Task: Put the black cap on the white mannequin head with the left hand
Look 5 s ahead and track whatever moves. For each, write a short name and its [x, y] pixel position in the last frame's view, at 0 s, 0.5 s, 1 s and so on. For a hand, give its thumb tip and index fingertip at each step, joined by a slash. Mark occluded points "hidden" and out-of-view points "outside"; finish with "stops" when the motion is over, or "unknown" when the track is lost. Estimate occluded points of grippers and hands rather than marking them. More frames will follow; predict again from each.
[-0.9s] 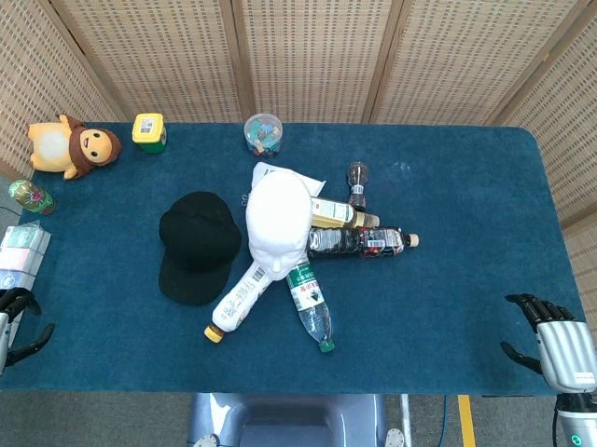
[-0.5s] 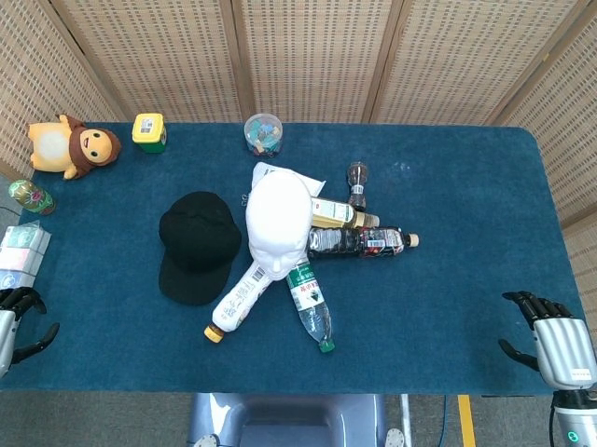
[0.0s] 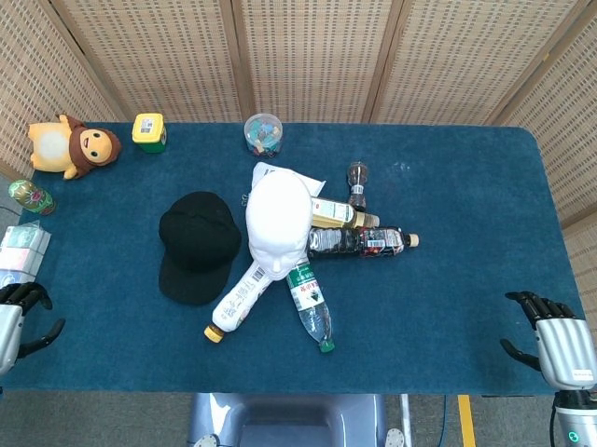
black baseball cap: [199, 247] [199, 247] [199, 247] [199, 247] [199, 247] [199, 247] [199, 246] [201, 237] [207, 215] [213, 199] [208, 190]
left robot hand: [63, 320]/[49, 307] [76, 312]/[63, 304] [110, 297]/[94, 296] [147, 299]/[132, 293] [172, 305]/[162, 291] [184, 305]/[174, 290] [187, 302]/[177, 288] [191, 292]/[182, 278] [197, 266]/[190, 250] [200, 241]/[196, 220] [198, 226]/[195, 202]
right robot hand: [502, 341]/[506, 295] [503, 340]/[508, 294] [504, 339]/[510, 293] [505, 338]/[512, 293] [510, 340]/[518, 294] [515, 342]/[523, 297] [519, 344]/[529, 299] [524, 345]/[535, 300] [529, 345]/[541, 299] stops

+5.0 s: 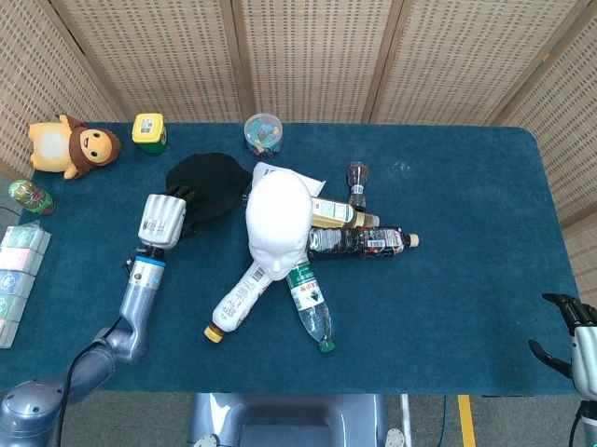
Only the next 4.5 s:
black baseball cap: [207, 189] [189, 179] [217, 145] [269, 149] [288, 177] [287, 201] [280, 206] stops
left robot hand: [198, 224]/[194, 200] [175, 194]/[173, 171] [195, 174]/[201, 147] [252, 186]/[264, 167] [278, 217]/[290, 208] [279, 247]/[290, 239] [274, 244]/[285, 236] [267, 247]/[285, 231] [246, 252]/[265, 228] [186, 266]/[195, 225]
right robot hand: [530, 342]/[544, 296] [528, 341]/[542, 295] [525, 340]/[539, 295] [532, 343]/[549, 298] [538, 344]/[556, 299] [538, 344]/[555, 299] [538, 345]/[555, 300] [538, 345]/[555, 301] [535, 344]/[551, 299] [526, 340]/[539, 294]

